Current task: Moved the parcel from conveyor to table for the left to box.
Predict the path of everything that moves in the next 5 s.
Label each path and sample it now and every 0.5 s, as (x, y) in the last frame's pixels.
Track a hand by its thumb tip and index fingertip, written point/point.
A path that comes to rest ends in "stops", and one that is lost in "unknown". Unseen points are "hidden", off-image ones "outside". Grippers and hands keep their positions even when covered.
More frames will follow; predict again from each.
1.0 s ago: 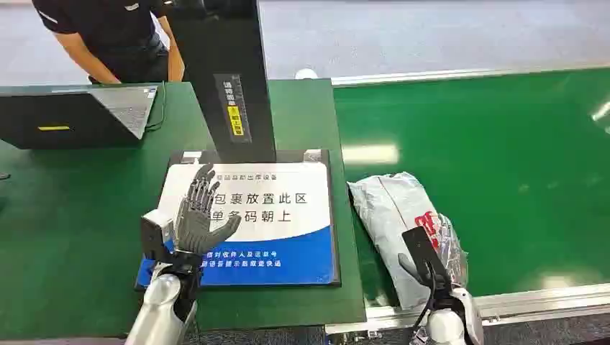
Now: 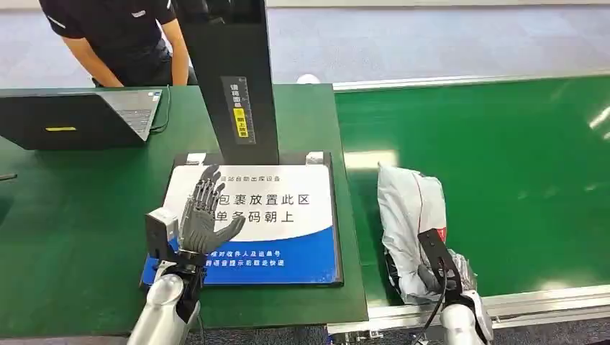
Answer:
white plastic parcel with red print: (416, 236) (436, 217) (457, 198) (454, 165) (382, 175) (294, 197) (274, 201) (271, 202) (271, 202) stops
left robot hand: (242, 218)/(223, 185) (234, 217)/(213, 184) (227, 215)/(203, 182) (211, 210)/(187, 181) (205, 206)/(181, 177) (203, 203)/(180, 174) (205, 201)/(183, 172) (209, 199)/(188, 171) (214, 211)/(189, 180) (240, 228)/(213, 183) (261, 223)/(242, 177)
right robot hand: (419, 267)/(442, 248) (441, 257)/(467, 240) (463, 248)/(492, 232) (461, 229)/(495, 213) (405, 216)/(421, 196) (338, 205)/(329, 180) (311, 200)/(311, 157) (294, 195)/(311, 131) (336, 200)/(369, 146) (377, 236)/(403, 204) (373, 247)/(402, 218)

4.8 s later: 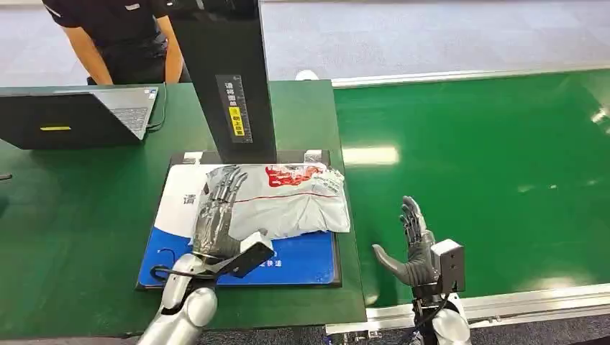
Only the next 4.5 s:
white plastic parcel with red print: (271, 202) (262, 194) (259, 205) (196, 195) (79, 170) (32, 174) (37, 200) (40, 215) stops
left robot hand: (264, 232)/(245, 173) (257, 210)/(236, 181) (244, 210)/(230, 190) (181, 209)/(169, 189) (67, 195)/(53, 175) (20, 192)/(3, 169) (25, 200)/(6, 174) (80, 201)/(59, 171) (180, 203)/(160, 170) (213, 214)/(197, 183)
right robot hand: (374, 246)/(401, 216) (372, 249)/(402, 221) (375, 249)/(406, 224) (380, 250)/(411, 225) (387, 253)/(417, 229) (390, 255)/(420, 231) (391, 254)/(421, 230) (388, 254)/(418, 227) (367, 254)/(397, 214) (343, 254)/(375, 201)
human hand on the left: outside outside outside outside outside outside outside outside (97, 64)/(95, 72) (119, 82)/(110, 97)

